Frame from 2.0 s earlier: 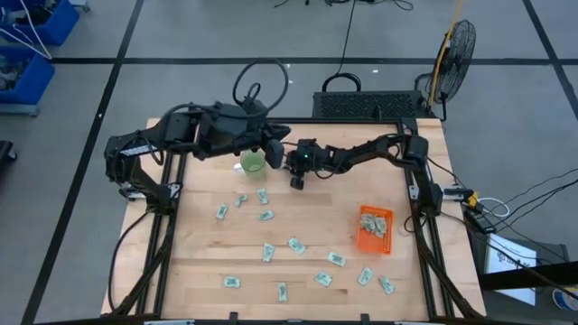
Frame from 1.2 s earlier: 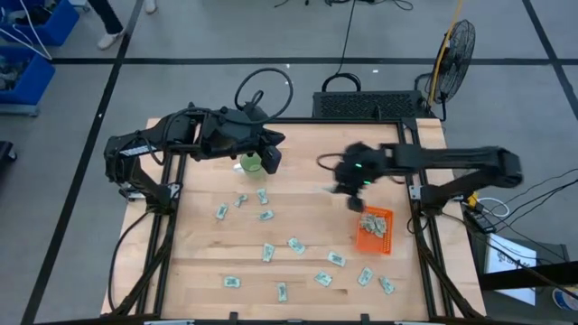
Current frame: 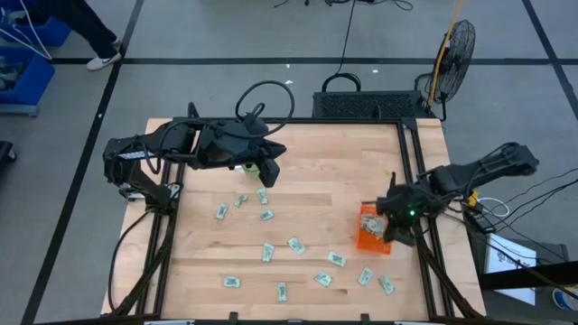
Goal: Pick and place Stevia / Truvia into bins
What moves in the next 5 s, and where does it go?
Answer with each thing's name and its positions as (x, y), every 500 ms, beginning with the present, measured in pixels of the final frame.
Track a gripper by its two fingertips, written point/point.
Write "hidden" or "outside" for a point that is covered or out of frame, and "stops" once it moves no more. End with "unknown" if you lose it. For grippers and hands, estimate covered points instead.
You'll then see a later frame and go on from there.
green and white sweetener packet: (387, 284) (387, 284) hidden hidden (378, 290) stops
robot's left gripper: (284, 146)/(286, 148) (285, 148)/(286, 150) (284, 161)/(286, 164) (282, 163)/(283, 166) (273, 166)/(274, 169) stops
robot's right gripper: (385, 242)/(384, 239) (407, 277)/(408, 273) (389, 287)/(393, 281) (385, 281)/(388, 276) (383, 286)/(383, 286) (371, 295)/(373, 291) (375, 304)/(375, 298) (384, 303)/(385, 300) (379, 284)/(381, 282) (378, 282)/(380, 279) (374, 286)/(377, 281)

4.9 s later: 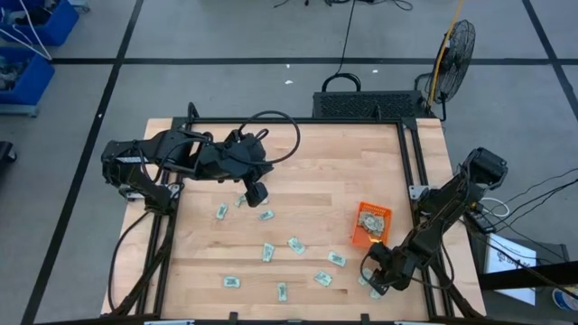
green and white sweetener packet: (377, 292) (376, 291) (369, 285) (368, 228) hidden (375, 228) stops
robot's left gripper: (272, 165)/(273, 168) (272, 165)/(273, 168) (272, 165)/(273, 168) (271, 165)/(273, 168) (271, 166)/(273, 168) (248, 197)/(250, 200) (206, 199)/(215, 207) (215, 205)/(223, 210) (213, 207)/(221, 211) (224, 210)/(232, 214) (225, 211)/(225, 211)
robot's right gripper: (375, 284)/(379, 280) (378, 283)/(379, 282) (365, 280)/(365, 280) (375, 225)/(375, 225) (364, 225)/(367, 221) (328, 210)/(330, 204) (311, 182)/(312, 176) (311, 171)/(313, 165) stops

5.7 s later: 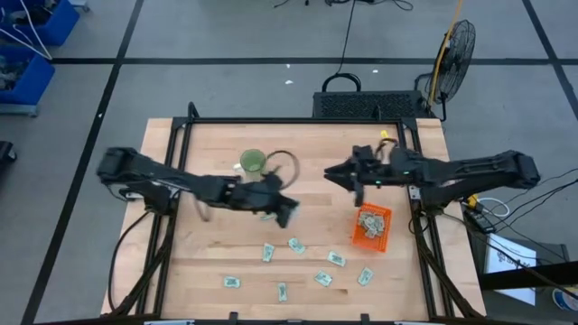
green and white sweetener packet: (294, 211) (363, 222) (362, 227) (361, 233) (359, 238) (359, 238) (359, 238) (359, 238) (359, 238) (359, 238) hidden
crumpled sweetener packet: hidden (240, 200) hidden hidden hidden hidden hidden hidden hidden (342, 221) (372, 222)
robot's left gripper: (298, 203)/(299, 203) (358, 221)/(359, 223) (367, 232)/(368, 235) (356, 223)/(359, 232) (268, 203)/(273, 211) (226, 207)/(231, 213) (235, 197)/(240, 202) (238, 200)/(240, 202) (280, 216)/(280, 216) (349, 230)/(349, 230) (367, 228)/(371, 231)
robot's right gripper: (326, 174)/(326, 170) (365, 199)/(363, 194) (380, 196)/(381, 192) (378, 196)/(379, 192) (367, 210)/(368, 206) (355, 204)/(355, 200) (325, 178)/(326, 173) (316, 188)/(318, 183) (336, 195)/(337, 190) (384, 208)/(386, 203) (394, 198)/(396, 193)

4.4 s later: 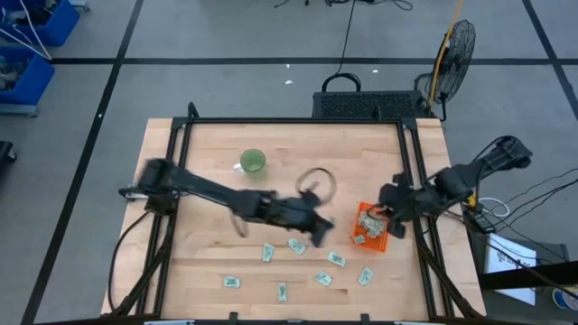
crumpled sweetener packet: (331, 221) (372, 222) (370, 222) stops
green and white sweetener packet: (232, 282) (232, 282) (232, 282) (232, 282) hidden hidden hidden hidden (355, 234) (368, 231) (367, 231)
robot's left gripper: (333, 226)/(333, 226) (371, 229)/(372, 230) (364, 225)/(368, 231) (278, 244)/(281, 254) (228, 297)/(232, 307) (234, 279)/(238, 287) (235, 279)/(236, 282) (290, 255)/(290, 255) (361, 229)/(362, 229) (367, 226)/(367, 227) (365, 220)/(368, 225)
robot's right gripper: (376, 211)/(377, 206) (394, 198)/(397, 193) (390, 201)/(392, 196) (379, 204)/(381, 199) (375, 205)/(376, 200) (365, 209)/(366, 204) (360, 211)/(361, 206) (367, 222)/(367, 218) (398, 233)/(399, 228) stops

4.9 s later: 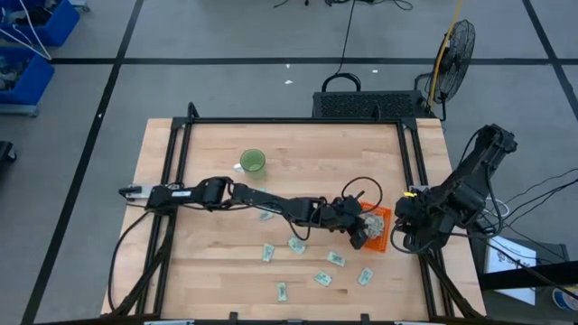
green and white sweetener packet: (262, 196) (262, 196) hidden hidden hidden hidden (325, 218) (355, 226) (368, 226) stops
robot's left gripper: (365, 221)/(368, 225) (316, 197)/(318, 204) (271, 211)/(272, 217) (263, 203)/(264, 209) (263, 201)/(265, 206) (287, 215)/(287, 215) (328, 223)/(328, 224) (365, 236)/(365, 236) (367, 227)/(368, 229) (365, 243)/(367, 246) (331, 214)/(332, 215)
robot's right gripper: (395, 229)/(396, 224) (382, 226)/(383, 221) (372, 219)/(373, 214) (371, 218)/(372, 213) (368, 213)/(369, 208) (368, 213)/(369, 208) (369, 214)/(371, 209) (393, 238)/(394, 233) (390, 238)/(391, 234) (388, 241)/(388, 236) (363, 264)/(360, 256)

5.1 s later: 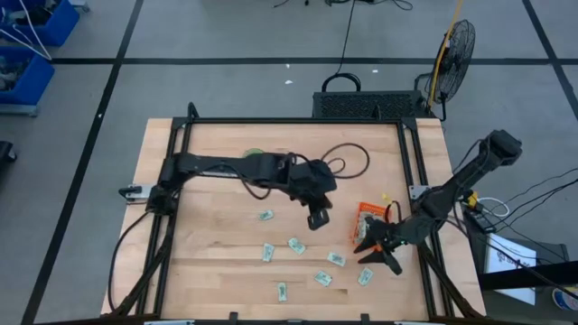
green and white sweetener packet: (365, 276) (365, 276) (365, 276) (369, 269) (372, 262) (374, 250) (373, 237) hidden hidden hidden hidden
orange plastic basket: (371, 227) (371, 227) (371, 227) (371, 227) (371, 227) (371, 227) (371, 227) (371, 228) (371, 228) (373, 232) (378, 237)
robot's left gripper: (331, 206)/(331, 207) (324, 197)/(325, 200) (323, 198)/(324, 200) (322, 198)/(323, 201) (322, 198)/(322, 200) (322, 191)/(322, 193) (322, 187)/(323, 189) (309, 193)/(310, 196) (298, 200)/(298, 202) (295, 201)/(295, 203) (293, 201)/(293, 203)
robot's right gripper: (360, 263)/(356, 254) (368, 264)/(363, 255) (369, 284)/(360, 273) (370, 280)/(362, 272) (369, 282)/(369, 281) (385, 241)/(385, 240) (376, 246)/(374, 241) (351, 261)/(346, 251) (342, 264)/(337, 254) (334, 261)/(329, 252) (333, 260)/(333, 259)

